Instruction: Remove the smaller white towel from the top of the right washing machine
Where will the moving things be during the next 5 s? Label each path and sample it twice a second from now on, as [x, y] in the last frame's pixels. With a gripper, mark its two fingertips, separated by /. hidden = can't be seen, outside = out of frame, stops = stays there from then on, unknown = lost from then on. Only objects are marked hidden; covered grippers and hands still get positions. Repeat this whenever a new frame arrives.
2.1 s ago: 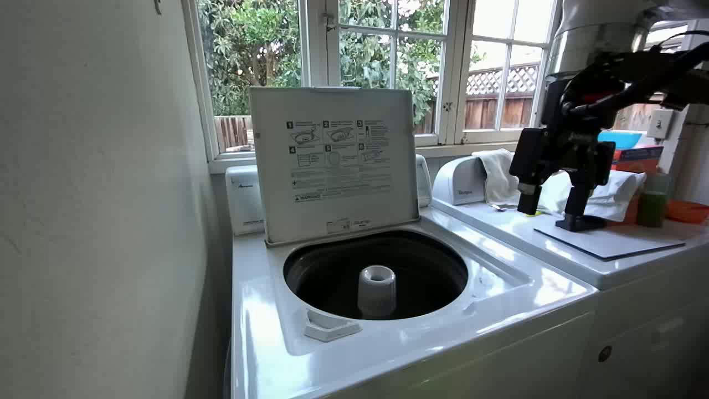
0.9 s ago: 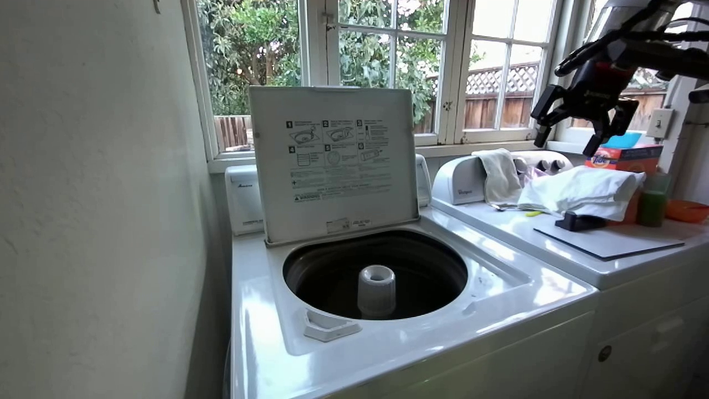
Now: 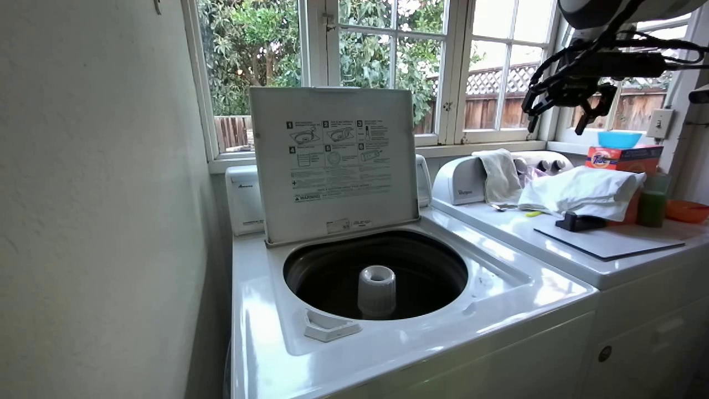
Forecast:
gripper: [576, 134]/[532, 132] [576, 125]/[534, 124] [566, 123]/[529, 125] [556, 126]/[521, 128] [552, 122]/[519, 125] [530, 135]/[502, 137] [529, 136]/[501, 139] [520, 147]/[494, 151] [514, 154]/[490, 158] [513, 159]/[489, 162] [510, 161]/[486, 164]

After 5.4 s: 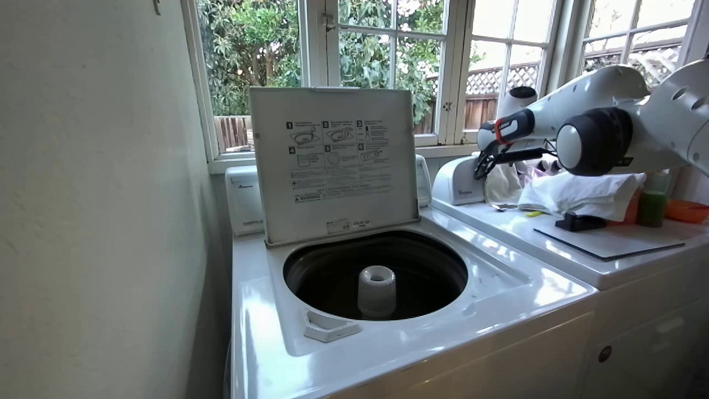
small white towel: [500, 178] [500, 178] [500, 178] [500, 178] [501, 180] [502, 182] [500, 174] [494, 163] [496, 177] [516, 202] [517, 212]
gripper: [509, 165]/[485, 169] [503, 173]/[490, 175] [501, 172]/[484, 175] [498, 168]/[484, 170] [495, 175]/[486, 176] [491, 176]/[490, 176] [495, 150]/[494, 150] [493, 138]/[491, 138] [503, 155]/[501, 154] [521, 182]/[519, 182] [526, 180]/[511, 181]

